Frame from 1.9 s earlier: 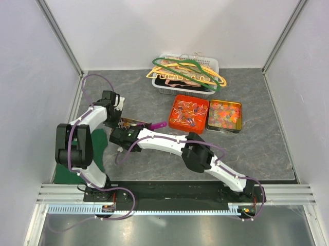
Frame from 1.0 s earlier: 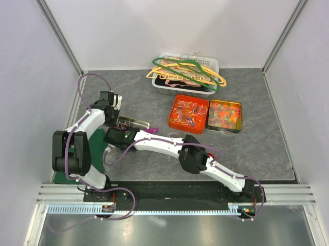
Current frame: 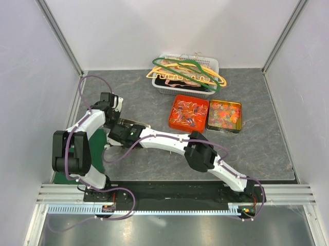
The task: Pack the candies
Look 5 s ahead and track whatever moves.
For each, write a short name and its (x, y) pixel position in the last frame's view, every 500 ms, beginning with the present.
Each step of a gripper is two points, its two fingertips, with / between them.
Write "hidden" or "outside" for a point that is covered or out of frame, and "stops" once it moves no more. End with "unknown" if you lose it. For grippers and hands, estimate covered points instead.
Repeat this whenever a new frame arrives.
gold rectangular candy tin: (131, 132) (131, 133) (131, 133) (131, 133) (132, 132) (128, 129) (124, 125) (122, 124) stops
purple plastic scoop: hidden hidden (136, 130) (138, 129) (156, 117) (175, 120) (191, 127) (195, 131) (193, 135) stops
robot's left gripper: (114, 128)/(114, 128) (114, 125)/(114, 125) (114, 125)/(114, 125) (115, 126)/(115, 126) (116, 127)/(116, 127) (111, 124)/(116, 125) (106, 117)/(111, 118) (106, 113)/(114, 113) (105, 108)/(115, 109) stops
robot's right gripper: (140, 138)/(140, 134) (146, 133)/(146, 129) (149, 129)/(150, 125) (155, 126)/(155, 122) (167, 117)/(167, 113) (186, 117)/(187, 112) (202, 129)/(202, 124) (208, 131)/(208, 126) stops

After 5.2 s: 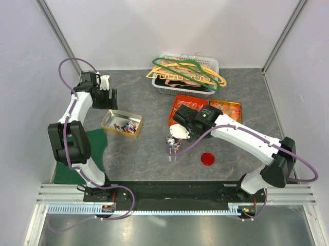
purple plastic scoop: (194, 134) hidden hidden (198, 129) (198, 127) hidden hidden (252, 112) stops
robot's left gripper: (104, 108)/(117, 108) (105, 111)/(118, 112) (105, 112)/(118, 113) (106, 113)/(119, 114) (106, 114)/(119, 114) (106, 110)/(119, 111) (116, 105)/(130, 109) (127, 109)/(139, 116) (130, 110)/(140, 118) (133, 112)/(142, 121) (153, 125)/(158, 139)
robot's right gripper: (208, 133)/(207, 128) (206, 131)/(205, 126) (204, 130)/(203, 125) (202, 128)/(200, 123) (201, 126)/(199, 121) (220, 111)/(220, 107) (253, 112)/(257, 110) (250, 116)/(255, 115) (248, 120)/(252, 119) (244, 119)/(254, 116) (246, 105)/(261, 100)

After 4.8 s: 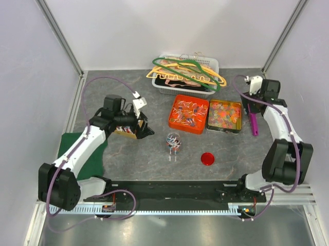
red round lid: (208, 159) (208, 159) (208, 159) (208, 159) (208, 159) (210, 157) hidden hidden hidden hidden (186, 118)
robot's left gripper: (147, 119)/(154, 132) (161, 134)/(164, 149) (168, 136)/(171, 153) (162, 133)/(166, 150) (155, 131)/(160, 148) (154, 130)/(159, 147) (169, 116)/(170, 135) (183, 103)/(185, 114) (185, 106)/(187, 113) (188, 110)/(188, 111) (188, 113)/(188, 114)
robot's right gripper: (245, 110)/(259, 106) (235, 125)/(247, 116) (225, 147)/(231, 137) (214, 155)/(217, 146) (210, 158)/(212, 151) (212, 150)/(212, 150) (213, 109)/(213, 109) (208, 100)/(208, 100) (197, 106)/(197, 106) (191, 105)/(191, 105) (190, 108)/(195, 101)

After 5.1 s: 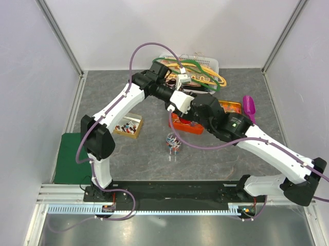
red round lid: (186, 118) (178, 117) (176, 118) (172, 118) (166, 115) (165, 115) (178, 122) (186, 126) stops
robot's left gripper: (186, 115)/(187, 116) (177, 115)/(178, 116) (174, 117)/(174, 119) (173, 114)/(173, 116) (149, 95)/(150, 97) (171, 117)/(171, 118) (183, 127)/(183, 128) (187, 128)/(186, 129) (189, 130)/(189, 130) (190, 127)/(190, 128) (190, 127)/(190, 127)
robot's right gripper: (190, 109)/(196, 99) (202, 123)/(209, 104) (196, 110)/(198, 94) (189, 109)/(189, 94) (194, 105)/(197, 89) (192, 120)/(190, 99) (191, 129)/(187, 108) (191, 137)/(185, 116) (192, 139)/(186, 118) (191, 138)/(186, 119) (191, 136)/(187, 116)

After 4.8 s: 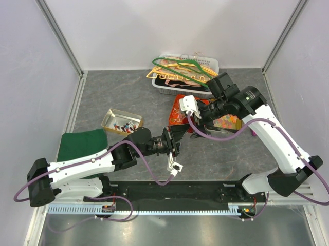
red round lid: (188, 127) (188, 127) (188, 127) (189, 126) (194, 115) (196, 108) (198, 105) (198, 105) (195, 108) (191, 113) (187, 118)
robot's left gripper: (190, 126)/(190, 127) (190, 127)/(190, 128) (190, 127)/(189, 128) (189, 120)/(186, 126) (150, 98)/(150, 115) (131, 128)/(137, 144) (137, 139)/(143, 155) (149, 143)/(154, 159) (163, 140)/(165, 155) (170, 136)/(172, 151) (172, 140)/(174, 154)
robot's right gripper: (190, 137)/(186, 117) (191, 135)/(188, 116) (190, 132)/(188, 117) (191, 133)/(189, 118) (193, 120)/(196, 106) (193, 114)/(199, 100) (195, 112)/(201, 99) (197, 110)/(203, 98) (191, 114)/(196, 103) (191, 116)/(196, 104) (186, 124)/(190, 112)

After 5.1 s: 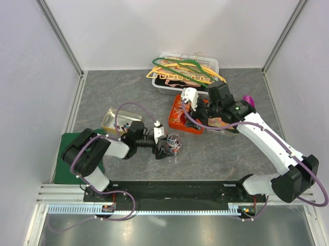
red round lid: (187, 119) (182, 131) (178, 137) (176, 136) (176, 135) (177, 134) (176, 136) stops
robot's right gripper: (185, 125)/(189, 113) (183, 136)/(185, 124) (179, 143)/(180, 131) (172, 143)/(174, 131) (172, 141)/(174, 129) (177, 140)/(179, 128) (176, 143)/(177, 131) (174, 144)/(175, 131) (175, 143)/(176, 131) (175, 145)/(177, 131) (177, 148)/(179, 132)

